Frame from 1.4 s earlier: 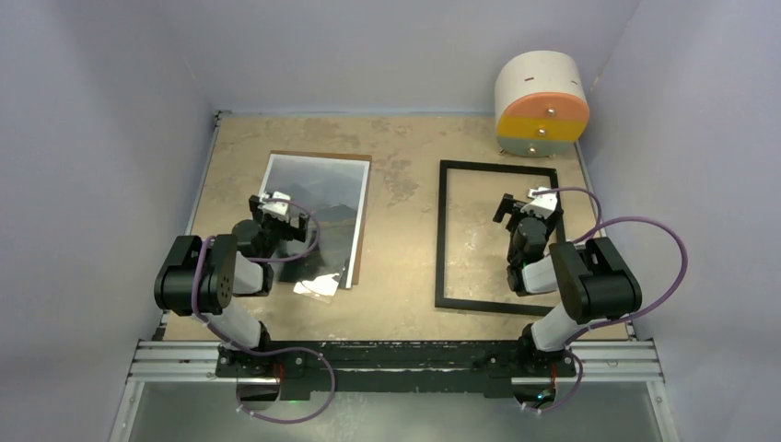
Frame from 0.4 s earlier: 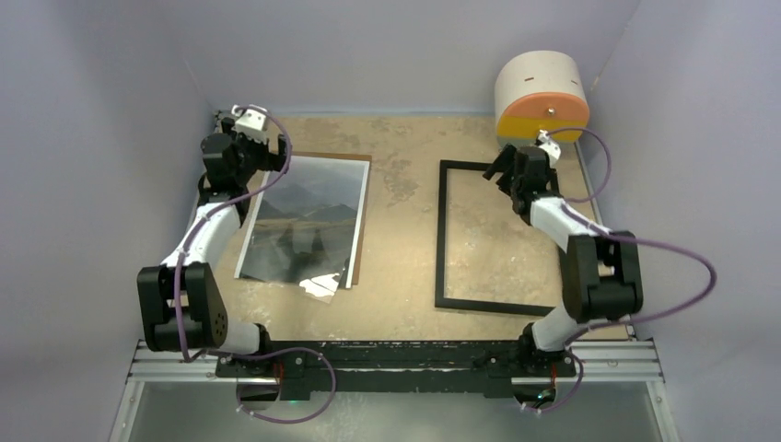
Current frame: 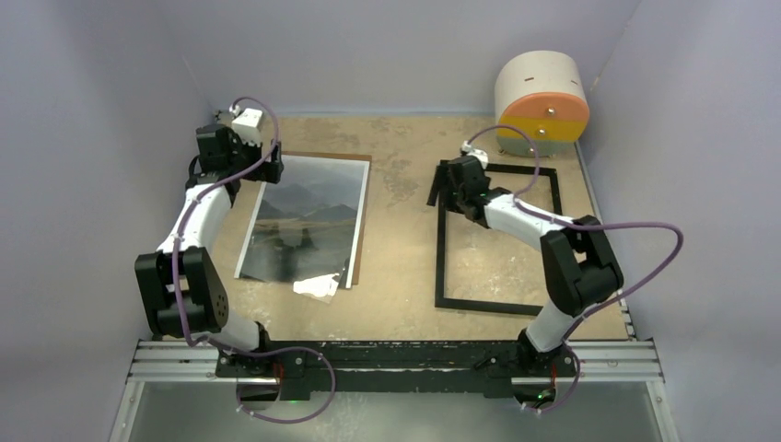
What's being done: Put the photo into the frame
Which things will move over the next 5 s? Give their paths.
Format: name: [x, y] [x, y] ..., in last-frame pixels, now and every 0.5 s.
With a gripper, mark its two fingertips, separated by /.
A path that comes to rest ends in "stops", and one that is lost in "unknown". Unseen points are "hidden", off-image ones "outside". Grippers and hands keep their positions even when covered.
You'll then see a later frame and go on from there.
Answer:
wooden picture frame with black front: [499, 237] [489, 238] [478, 239] [463, 241] [408, 222] [369, 210] [356, 206] [371, 202] [387, 199] [406, 203] [425, 207]
robot's left gripper: [248, 159]/[282, 166] [254, 180]/[285, 187] [255, 186]/[286, 195] [262, 193]/[291, 202] [265, 192]/[293, 200] [266, 169]/[295, 177] [285, 147]/[316, 155] [316, 132]/[346, 143] [344, 126]/[376, 141] [321, 120]/[358, 135] [270, 139]/[307, 151]
robot's right gripper: [434, 197]/[465, 204] [432, 213]/[458, 216] [433, 215]/[442, 217] [405, 220]/[411, 221] [353, 188]/[358, 191] [309, 158]/[313, 162] [313, 151]/[315, 156] [344, 145]/[354, 166] [360, 147]/[377, 160] [403, 156]/[414, 158] [447, 176]/[454, 177]

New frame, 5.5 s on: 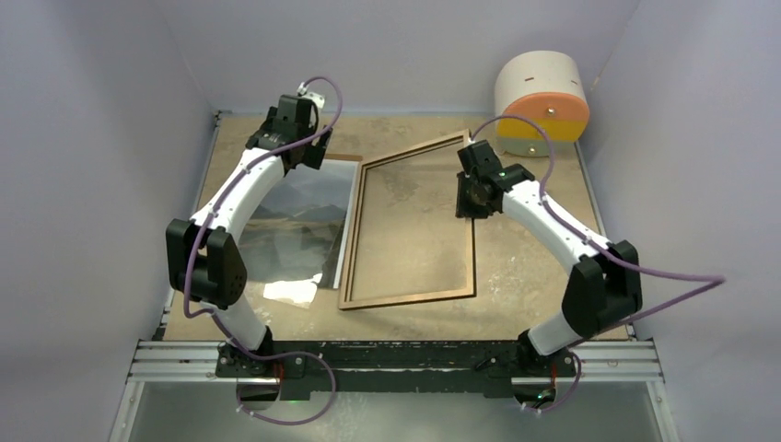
wooden picture frame with black front: [409, 221] [397, 222] [395, 222] [396, 221] [400, 226] [415, 229] [421, 230] stops
mountain landscape photo: [294, 221] [280, 219] stops
robot's left gripper: [274, 144]/[310, 157] [262, 179]/[296, 189] [272, 186]/[304, 199] [274, 188]/[306, 202] [270, 190]/[301, 204] [198, 187]/[234, 193] [168, 174]/[206, 178] [173, 187]/[208, 190] [185, 192]/[220, 194] [196, 195]/[229, 198] [197, 194]/[230, 199]
robot's right gripper: [459, 214]/[467, 215] [452, 223]/[458, 223] [452, 225]/[458, 225] [452, 222]/[461, 222] [458, 220]/[468, 221] [448, 197]/[473, 199] [331, 189]/[355, 192] [329, 198]/[352, 203] [331, 188]/[352, 197] [332, 180]/[349, 192] [330, 182]/[340, 193]

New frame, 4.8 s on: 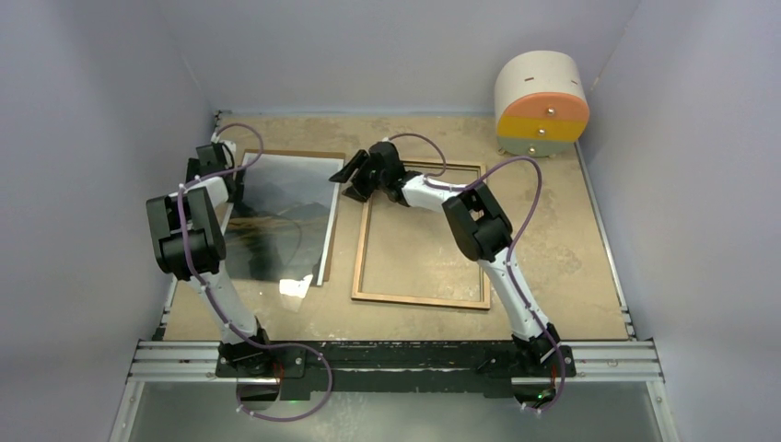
clear plastic sheet: [278, 222] [279, 220] [279, 220] [284, 220] [317, 226] [350, 231] [358, 232] [363, 233] [367, 233] [371, 231] [381, 228]
robot's left gripper: [197, 194]/[230, 198] [197, 195]/[231, 199] [197, 195]/[231, 199] [197, 197]/[232, 202] [200, 190]/[235, 197] [264, 175]/[295, 191] [275, 172]/[304, 189] [291, 187]/[318, 206] [295, 188]/[322, 207] [297, 192]/[323, 211] [301, 192]/[327, 213]
robot's right gripper: [331, 181]/[342, 193] [325, 171]/[334, 181] [318, 180]/[328, 188] [324, 187]/[324, 187] [426, 172]/[426, 172] [436, 192]/[461, 199] [431, 219]/[458, 231] [413, 242]/[435, 259] [406, 239]/[421, 258] [405, 224]/[414, 241] [410, 229]/[413, 233]

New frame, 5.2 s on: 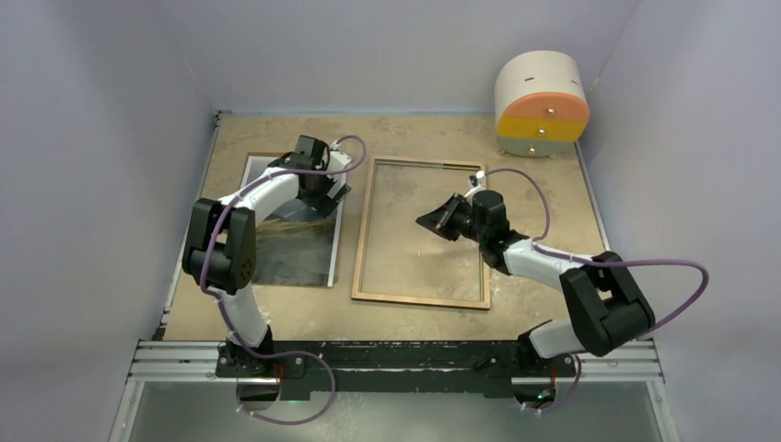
clear plastic sheet: [388, 227] [409, 227] [422, 229] [423, 230] [423, 230] [423, 230] [423, 231] [421, 229] [418, 227] [414, 226] [412, 225]
robot's left gripper: [303, 192]/[328, 213] [303, 186]/[329, 207] [307, 181]/[333, 201] [321, 183]/[346, 204] [322, 184]/[347, 205] [324, 184]/[348, 205] [324, 184]/[348, 206] [326, 190]/[349, 211] [325, 193]/[348, 214] [328, 198]/[350, 219] [330, 202]/[350, 221]
robot's right gripper: [418, 220]/[418, 220] [442, 222]/[442, 222] [462, 227]/[462, 227] [462, 224]/[462, 224] [464, 228]/[464, 228] [465, 227]/[465, 227] [467, 229]/[467, 229] [459, 218]/[459, 218] [451, 215]/[451, 215] [447, 210]/[447, 210] [443, 211]/[443, 211]

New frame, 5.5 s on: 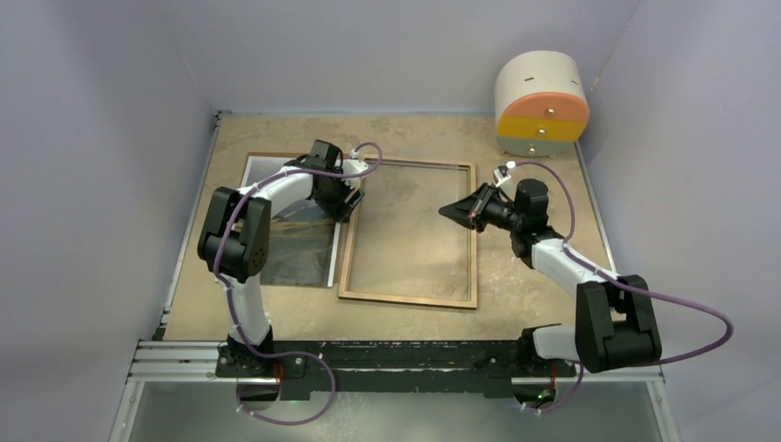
mountain landscape photo: [286, 220] [286, 220] [286, 220] [286, 220] [283, 220] [275, 219] [271, 219] stops
robot's left gripper: [333, 206]/[348, 220] [331, 207]/[346, 220] [327, 200]/[343, 215] [326, 196]/[342, 212] [324, 196]/[341, 213] [311, 195]/[328, 214] [325, 198]/[343, 216] stops
robot's right gripper: [439, 210]/[439, 210] [434, 210]/[434, 210] [432, 208]/[432, 208] [432, 208]/[432, 208] [432, 209]/[432, 209] [432, 210]/[432, 210] [432, 209]/[432, 209] [429, 205]/[429, 205] [424, 205]/[424, 205] [436, 218]/[436, 218] [439, 230]/[439, 230]

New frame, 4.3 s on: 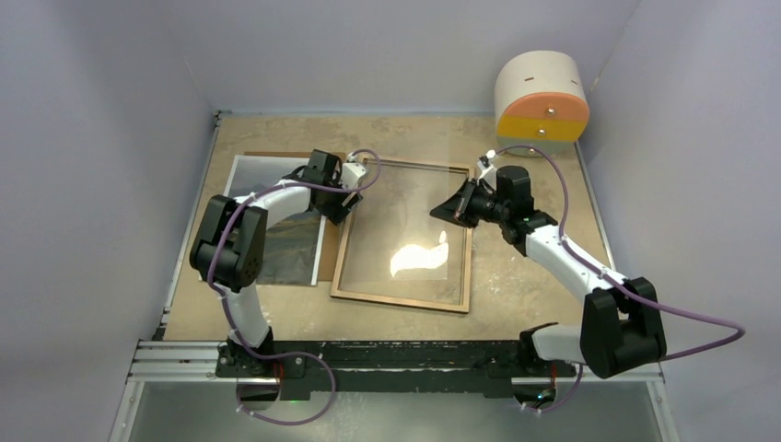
clear plastic sheet: [402, 225] [402, 230] [403, 231] [403, 232] [404, 232] [409, 233] [415, 234] stops
robot's left gripper: [326, 201]/[344, 218] [324, 201]/[342, 218] [324, 201]/[342, 218] [325, 202]/[343, 219] [325, 202]/[343, 219] [330, 205]/[347, 222] [309, 162]/[333, 178] [173, 161]/[208, 167] [171, 180]/[203, 187] [183, 191]/[214, 196] [193, 193]/[224, 197]
robot's right gripper: [430, 213]/[430, 213] [439, 226]/[439, 226] [437, 232]/[439, 233] [438, 230]/[459, 238] [444, 233]/[469, 239] [448, 228]/[475, 235] [400, 209]/[427, 212] [311, 216]/[337, 215] [317, 219]/[343, 219] [321, 215]/[347, 216] [311, 212]/[335, 216]

